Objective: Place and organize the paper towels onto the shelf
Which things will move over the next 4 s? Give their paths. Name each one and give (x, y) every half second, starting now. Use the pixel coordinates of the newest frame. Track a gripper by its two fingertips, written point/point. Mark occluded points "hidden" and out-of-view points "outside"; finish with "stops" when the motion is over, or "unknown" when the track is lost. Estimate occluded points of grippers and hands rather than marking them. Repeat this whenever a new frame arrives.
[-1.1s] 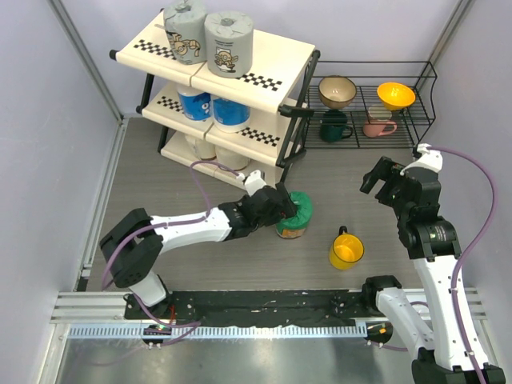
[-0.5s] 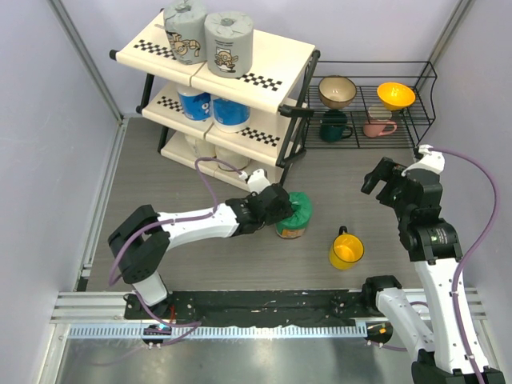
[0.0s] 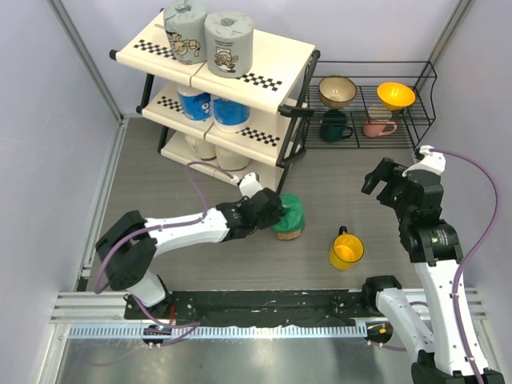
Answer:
green-wrapped paper towel roll: (288, 216) (249, 197) (244, 185) (254, 172) (258, 166) (263, 166) stops
robot's left gripper: (272, 216)/(279, 213) (227, 203)/(233, 198) (231, 188)/(236, 183) (240, 174)/(245, 170) (243, 168)/(248, 163) (241, 171)/(250, 159) (236, 173)/(245, 160) (207, 201)/(226, 185) (183, 230)/(205, 213)

